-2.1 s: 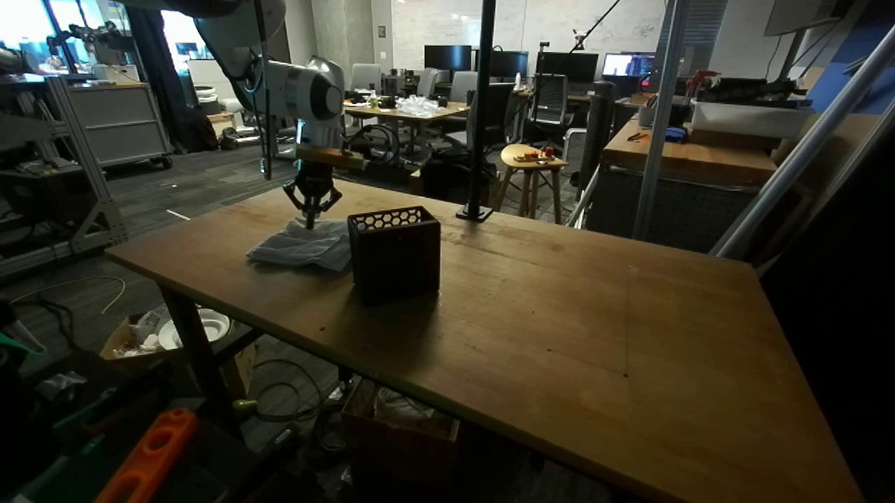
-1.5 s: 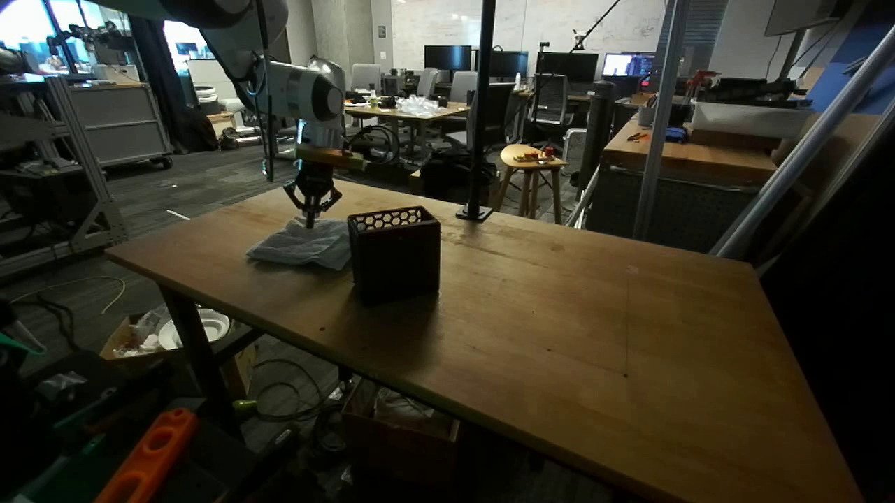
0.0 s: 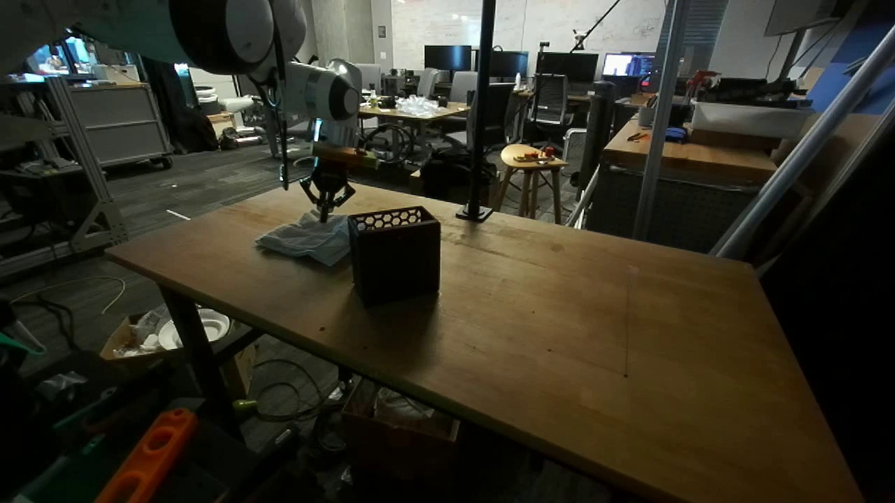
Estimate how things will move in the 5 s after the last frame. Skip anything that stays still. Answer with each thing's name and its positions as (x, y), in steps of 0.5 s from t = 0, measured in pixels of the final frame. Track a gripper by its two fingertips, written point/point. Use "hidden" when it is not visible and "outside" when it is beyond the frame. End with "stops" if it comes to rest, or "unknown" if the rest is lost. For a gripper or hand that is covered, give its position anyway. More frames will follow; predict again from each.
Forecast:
gripper: (325, 224)/(324, 224) (335, 208)/(329, 208) (345, 205)/(338, 205) (367, 230)/(357, 229) (387, 228)/(372, 226) (377, 217)/(361, 215) (379, 221)/(341, 217) (383, 230)/(340, 226) (371, 250)/(343, 247) (359, 249)/(355, 249) (359, 247)/(356, 247)

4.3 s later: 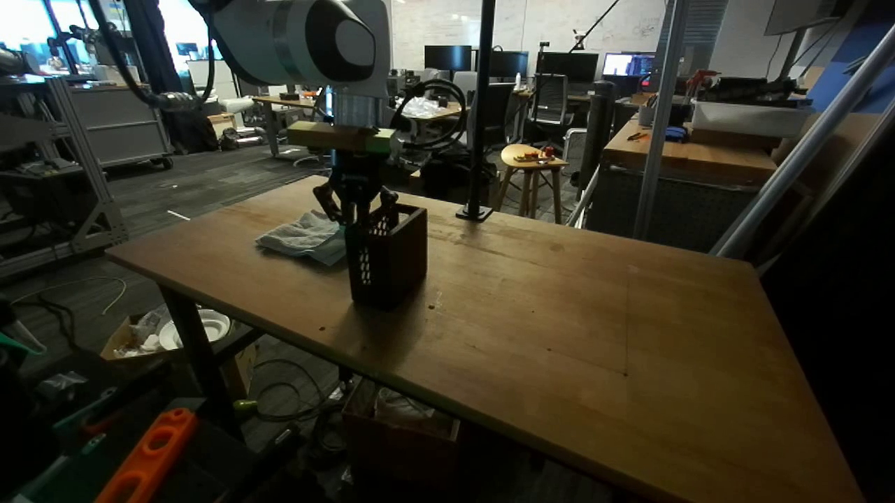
black perforated box: (387, 256) (383, 249) (383, 247) (389, 247) (395, 249) (398, 244) (417, 242) (431, 238) stops
gripper: (360, 252)/(352, 251) (359, 248)/(356, 247) (363, 244)/(360, 244) (378, 247)/(375, 247) (396, 253)/(394, 254) (406, 243)/(404, 244) (429, 244)/(428, 246) (443, 243)/(441, 244) (446, 240)/(445, 242) (449, 239)/(442, 244) (457, 228)/(434, 244)

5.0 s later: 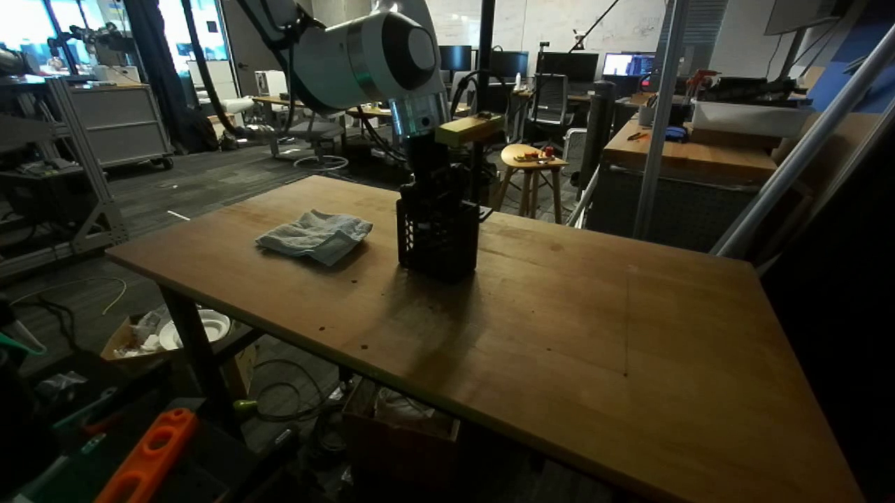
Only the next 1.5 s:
gripper: (457, 228)/(434, 244) (461, 201)/(431, 219) (451, 164)/(408, 180) (411, 134)/(349, 141)

